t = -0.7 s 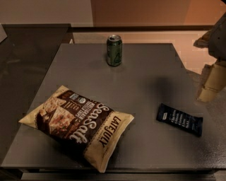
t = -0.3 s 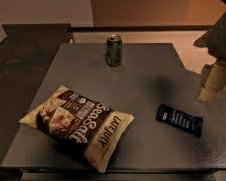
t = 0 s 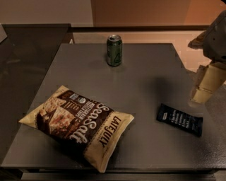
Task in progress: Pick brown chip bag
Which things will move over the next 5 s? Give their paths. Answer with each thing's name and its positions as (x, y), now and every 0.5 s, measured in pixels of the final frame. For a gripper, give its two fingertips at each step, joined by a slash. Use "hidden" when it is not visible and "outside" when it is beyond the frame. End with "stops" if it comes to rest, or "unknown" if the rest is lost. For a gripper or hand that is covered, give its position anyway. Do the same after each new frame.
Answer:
brown chip bag: (78, 124) (78, 124) (78, 124) (78, 124) (78, 124) (78, 124) (78, 124) (78, 124) (78, 125) (78, 124) (81, 117)
robot gripper with tan fingers: (194, 105)/(189, 45) (174, 112)/(171, 50) (152, 122)/(151, 58) (130, 133)/(132, 67) (109, 143)/(114, 76) (93, 148)/(102, 82) (77, 154)/(89, 88) (70, 150)/(84, 91) (70, 148)/(85, 95) (73, 148)/(85, 102) (80, 137)/(87, 111)

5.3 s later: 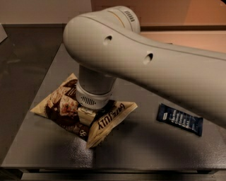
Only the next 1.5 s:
brown chip bag: (83, 110) (84, 98) (84, 80) (84, 65)
robot gripper with tan fingers: (85, 126)/(89, 115) (89, 110)/(92, 102) (93, 93)/(95, 85) (95, 79)/(98, 72)

